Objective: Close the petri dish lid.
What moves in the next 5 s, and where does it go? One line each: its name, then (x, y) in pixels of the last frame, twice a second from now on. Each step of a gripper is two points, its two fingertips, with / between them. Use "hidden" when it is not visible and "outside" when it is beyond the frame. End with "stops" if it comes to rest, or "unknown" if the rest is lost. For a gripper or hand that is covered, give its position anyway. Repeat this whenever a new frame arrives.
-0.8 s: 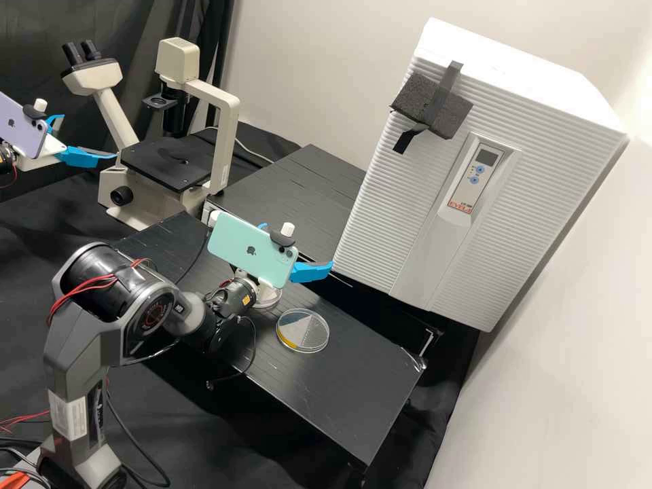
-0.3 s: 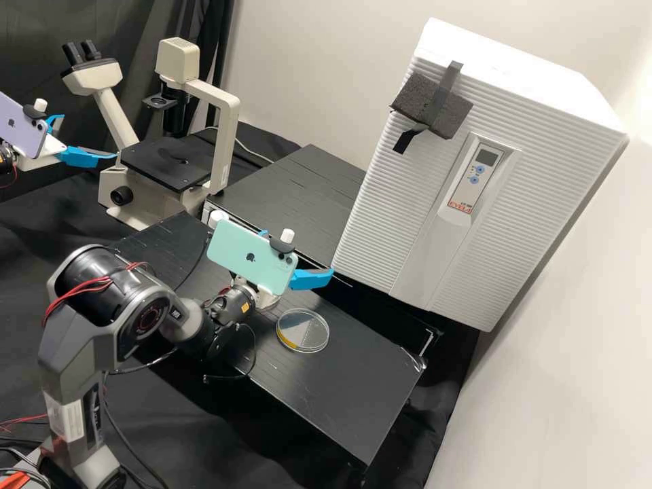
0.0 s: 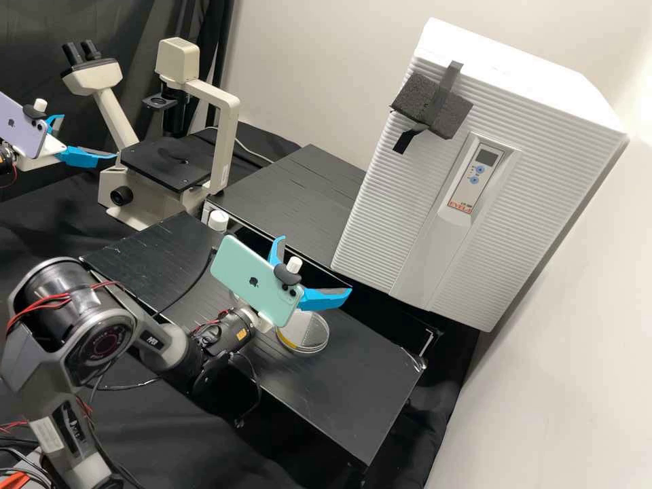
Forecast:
robot's right gripper: (343, 293)/(277, 241) (348, 332)/(286, 275) (351, 353)/(293, 291) (346, 359)/(287, 297) (345, 362)/(285, 300) (332, 357)/(270, 298) (329, 364)/(267, 308) (333, 368)/(272, 312) (327, 350)/(284, 312) stops

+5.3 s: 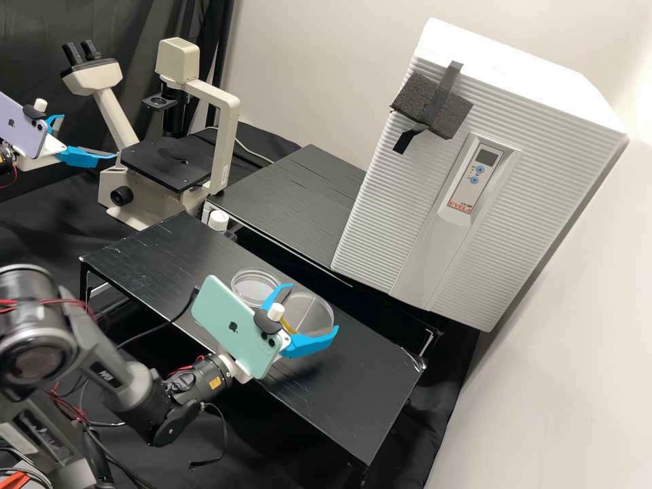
clear petri dish lid: (307, 315) (260, 264) (257, 263) (257, 276) (258, 280) (264, 286) (261, 288) (253, 284) (246, 280) (251, 284) (256, 288)
robot's right gripper: (329, 336)/(286, 295) (286, 276)/(234, 246) (282, 269)/(232, 242) (283, 283)/(235, 257) (286, 285)/(238, 260) (289, 292)/(241, 267) (286, 295)/(239, 268) (286, 297)/(238, 268) (271, 287)/(221, 260) (286, 296)/(239, 269) (295, 307)/(227, 266)

